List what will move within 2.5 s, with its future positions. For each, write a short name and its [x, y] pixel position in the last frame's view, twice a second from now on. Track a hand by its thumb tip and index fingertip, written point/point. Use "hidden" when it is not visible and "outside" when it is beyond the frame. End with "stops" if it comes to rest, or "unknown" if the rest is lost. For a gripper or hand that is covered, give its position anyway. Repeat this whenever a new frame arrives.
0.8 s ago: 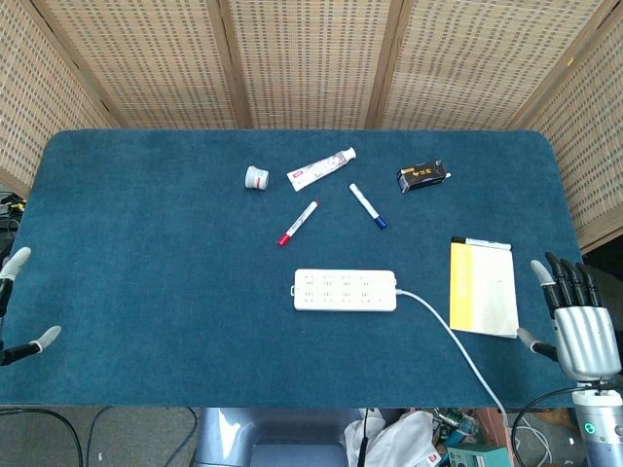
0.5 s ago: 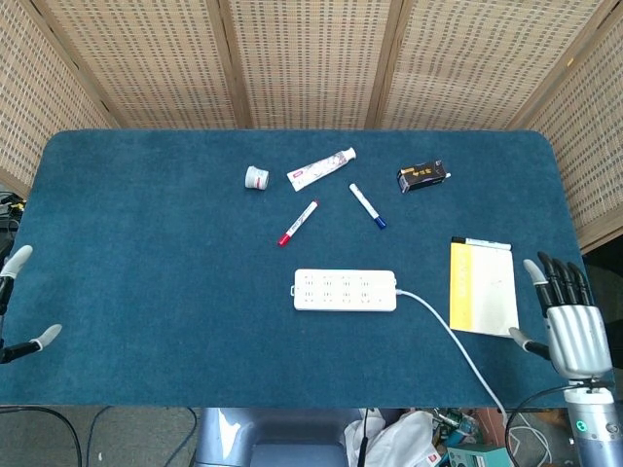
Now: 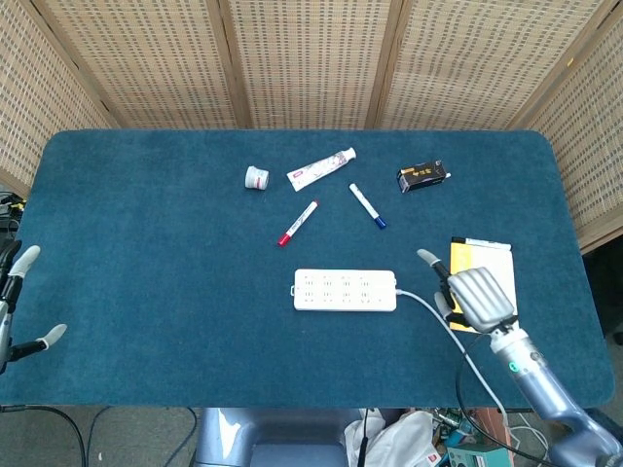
right robot hand: [437, 295]/[420, 252] [403, 296]/[386, 279] [397, 301]/[381, 288] [394, 301]/[378, 289] [395, 300]/[380, 288] [392, 292]/[377, 277]

